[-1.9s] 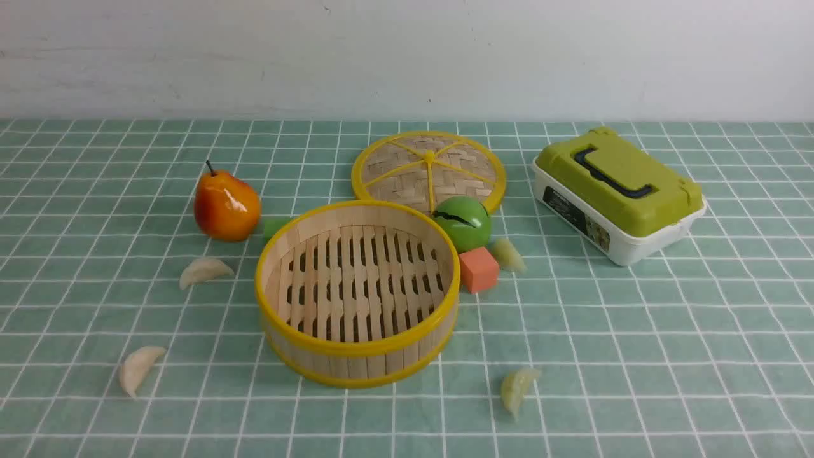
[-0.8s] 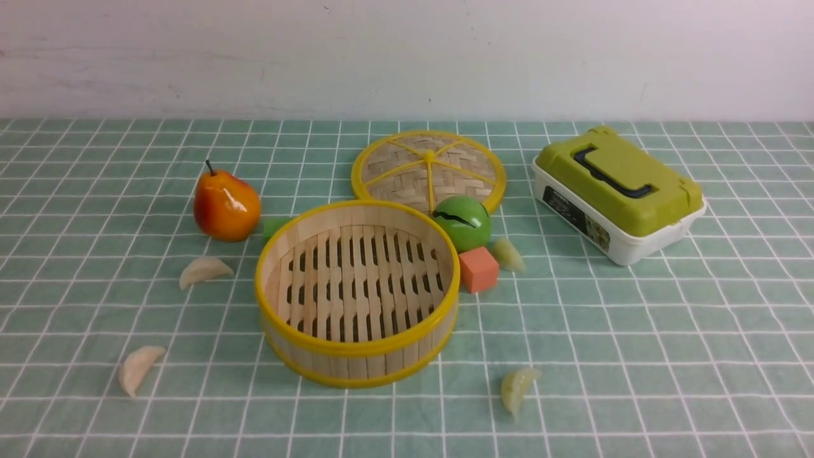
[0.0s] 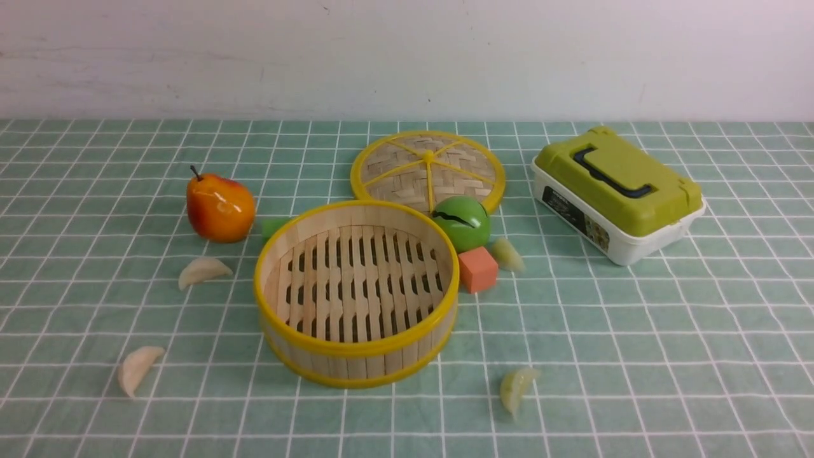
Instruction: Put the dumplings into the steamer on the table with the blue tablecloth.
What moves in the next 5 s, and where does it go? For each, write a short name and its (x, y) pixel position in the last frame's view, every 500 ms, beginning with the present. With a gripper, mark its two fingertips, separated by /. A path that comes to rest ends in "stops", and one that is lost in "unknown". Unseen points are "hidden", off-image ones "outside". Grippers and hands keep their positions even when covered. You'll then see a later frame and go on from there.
white dumpling: (205, 271) (205, 271) (205, 271) (205, 271) (203, 273) (202, 240) (338, 256) (337, 261) (337, 261) hidden hidden
white dumpling: (139, 369) (139, 369) (139, 369) (139, 369) (139, 369) (139, 369) (139, 369) (139, 369) (139, 369) (203, 345) (268, 322)
robot's left gripper: outside outside (92, 253)/(92, 253) (173, 221)/(204, 232) (186, 260)/(218, 277) (195, 239)/(208, 241) (335, 255)/(347, 255) (254, 224)/(302, 228) (113, 349)/(156, 348) (124, 358)/(147, 358) (213, 237)/(233, 235)
robot's right gripper: outside outside (804, 411)/(806, 411) (692, 444)/(694, 443) (665, 440)/(667, 439) (657, 438)/(659, 437) (655, 434)/(659, 433) (653, 436)/(658, 434) (648, 436)/(653, 434) stops

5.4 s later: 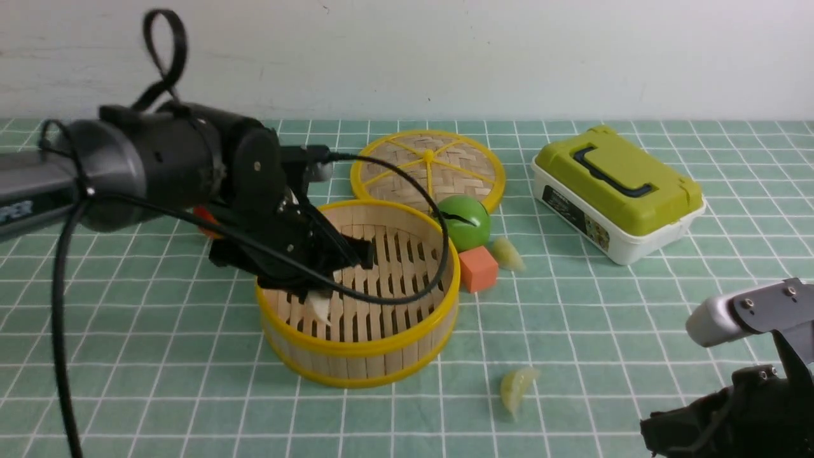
pale green dumpling: (507, 254) (508, 255) (509, 255) (513, 244) (519, 216) (392, 268) (389, 265) (388, 263) (388, 263) (388, 263) hidden
pale green dumpling: (516, 388) (516, 388) (516, 388) (516, 388) (516, 388) (516, 388) (516, 388) (516, 390) (515, 371) (467, 320) (394, 296)
robot's left gripper: (312, 290)/(330, 291) (302, 267)/(340, 269) (176, 196)/(176, 196) outside outside outside outside outside outside outside outside
robot's right gripper: (644, 435)/(654, 431) (619, 397)/(643, 388) (525, 253)/(549, 243) (502, 253)/(521, 245) (505, 212)/(522, 207) (380, 259)/(396, 257) (420, 193)/(457, 190) (510, 362)/(550, 365) (498, 389)/(519, 388) (415, 266)/(435, 261) (368, 298)/(395, 291)

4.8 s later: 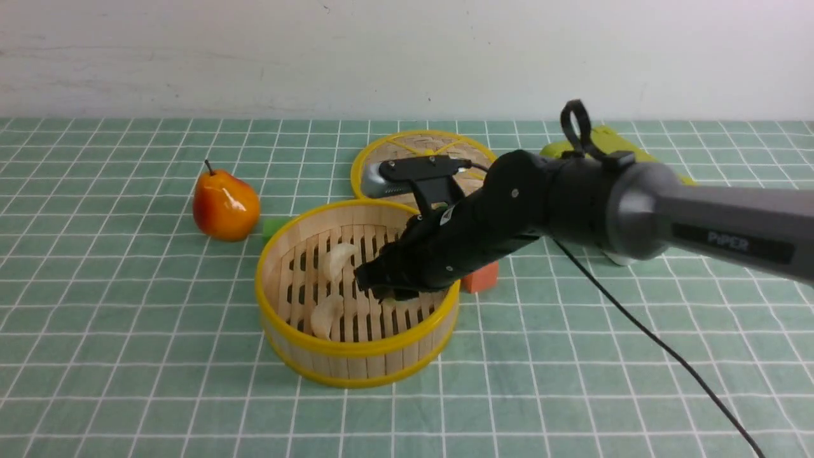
robot's right gripper: (373, 288)/(391, 283) (368, 224)/(401, 216) outside outside outside outside outside stops

